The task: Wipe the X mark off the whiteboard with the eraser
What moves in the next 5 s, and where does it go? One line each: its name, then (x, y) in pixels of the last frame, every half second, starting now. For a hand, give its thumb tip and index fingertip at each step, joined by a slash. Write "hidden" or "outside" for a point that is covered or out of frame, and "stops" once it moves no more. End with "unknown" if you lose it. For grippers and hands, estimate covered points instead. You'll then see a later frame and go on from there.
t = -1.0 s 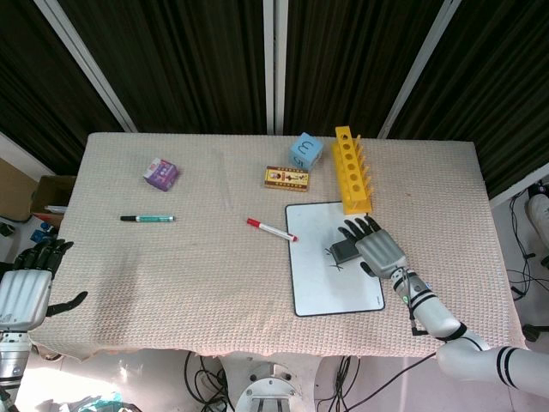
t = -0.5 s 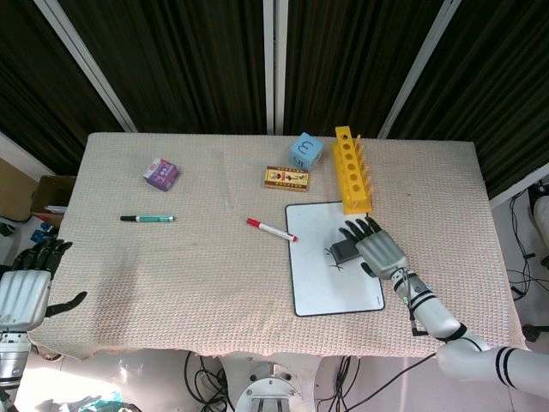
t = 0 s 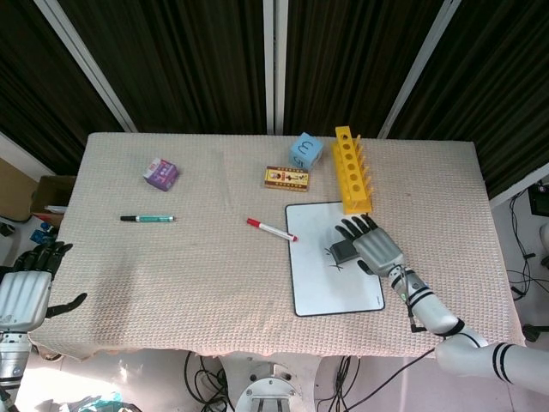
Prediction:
dark grey eraser: (346, 251) (346, 251) (346, 251) (344, 249) (340, 258) (336, 272) (328, 259) (319, 241) (320, 249) (345, 269) (388, 264)
right robot hand: (358, 261)/(335, 227) (354, 263)/(331, 228) (353, 259)/(336, 235) (350, 258)/(337, 236) (347, 266)/(333, 246) (345, 279)/(329, 260) (337, 267)/(321, 248) (327, 249)/(312, 228) (328, 258)/(312, 237) (353, 278)/(337, 257) (395, 274)/(382, 251)

